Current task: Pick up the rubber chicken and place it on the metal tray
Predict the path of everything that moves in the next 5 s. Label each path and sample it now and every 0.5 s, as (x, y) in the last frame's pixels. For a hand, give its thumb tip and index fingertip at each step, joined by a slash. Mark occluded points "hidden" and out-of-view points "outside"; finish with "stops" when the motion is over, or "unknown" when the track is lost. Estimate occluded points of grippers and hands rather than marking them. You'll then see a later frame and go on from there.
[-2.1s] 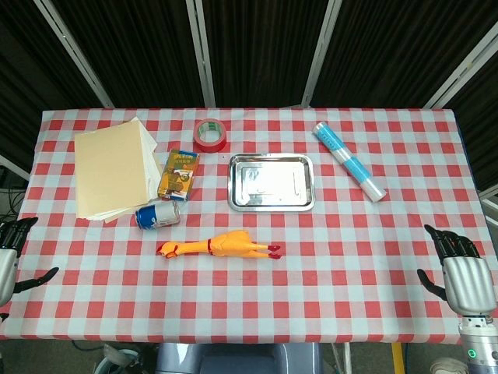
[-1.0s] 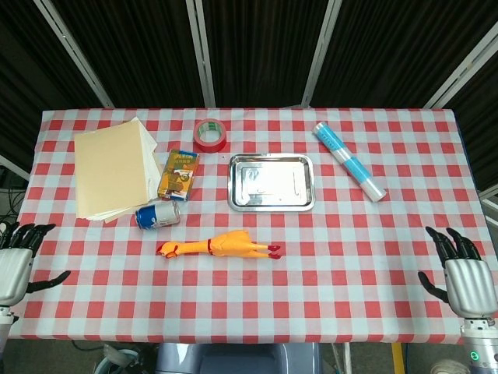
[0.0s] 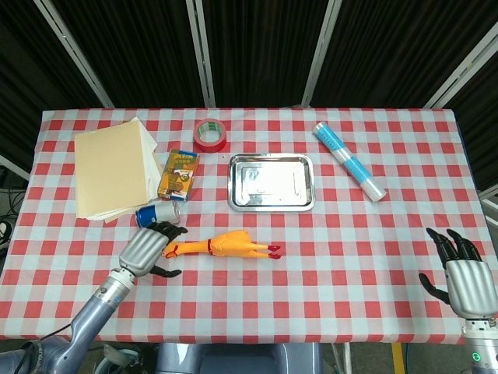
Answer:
yellow rubber chicken: (221, 245) (221, 245) (221, 245) (221, 245) (223, 240) (234, 233) (249, 230) (268, 233) (284, 236) (296, 238) (300, 240)
left robot hand: (181, 272)/(187, 231) (195, 272)/(199, 233) (203, 265)/(206, 228) (210, 258)/(211, 234) (210, 249)/(208, 233) (219, 241)/(219, 223) (233, 233)/(238, 214) (252, 236)/(258, 216) (266, 239)/(274, 219) (280, 242)/(286, 222) (286, 245)/(292, 225)
right robot hand: (420, 274)/(427, 229) (424, 276)/(432, 231) (426, 277)/(435, 232) (432, 280)/(443, 235) (427, 280)/(437, 234) (395, 276)/(397, 228) (351, 269)/(343, 220) (330, 262)/(323, 213) (323, 260)/(317, 208) (317, 259)/(312, 208) (317, 254)/(311, 223)

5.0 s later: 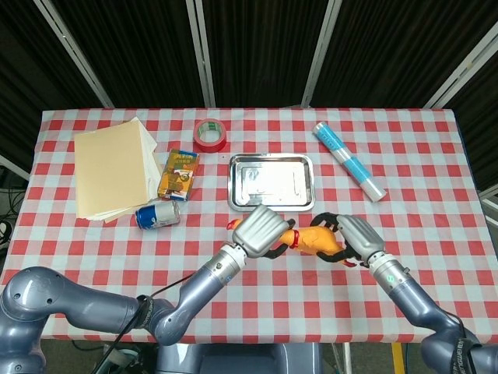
yellow rubber chicken: (300, 240) (300, 241) (300, 241) (301, 238) (302, 241) (303, 242) (303, 239) (305, 237) (308, 239) stops
right robot hand: (317, 253)/(311, 224) (317, 249)/(314, 225) (317, 252)/(314, 223) (321, 259)/(313, 211) (319, 258)/(311, 219) (319, 254)/(314, 227) (322, 254)/(315, 218) (325, 257)/(316, 211) (324, 255)/(316, 217) (324, 251)/(319, 226) (326, 249)/(322, 224)

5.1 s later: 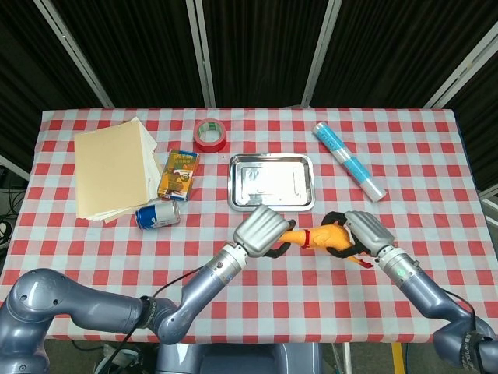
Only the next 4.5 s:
yellow rubber chicken: (312, 238) (310, 234) (294, 238) (272, 216) (279, 184) stops
left robot hand: (289, 244)/(293, 225) (286, 241)/(289, 222) (267, 244)/(269, 228) (246, 226)/(244, 210) (255, 196)/(252, 181) (262, 193)/(259, 178) (267, 201)/(263, 160) (256, 200)/(252, 150) (177, 222)/(169, 169) (111, 250)/(95, 195)
right robot hand: (327, 249)/(322, 224) (327, 263)/(321, 207) (354, 248)/(357, 192) (362, 245)/(367, 190) (365, 245)/(370, 189) (371, 241)/(379, 186) (371, 240)/(379, 185) (376, 236)/(385, 179) (393, 232)/(408, 173) (411, 247)/(426, 190)

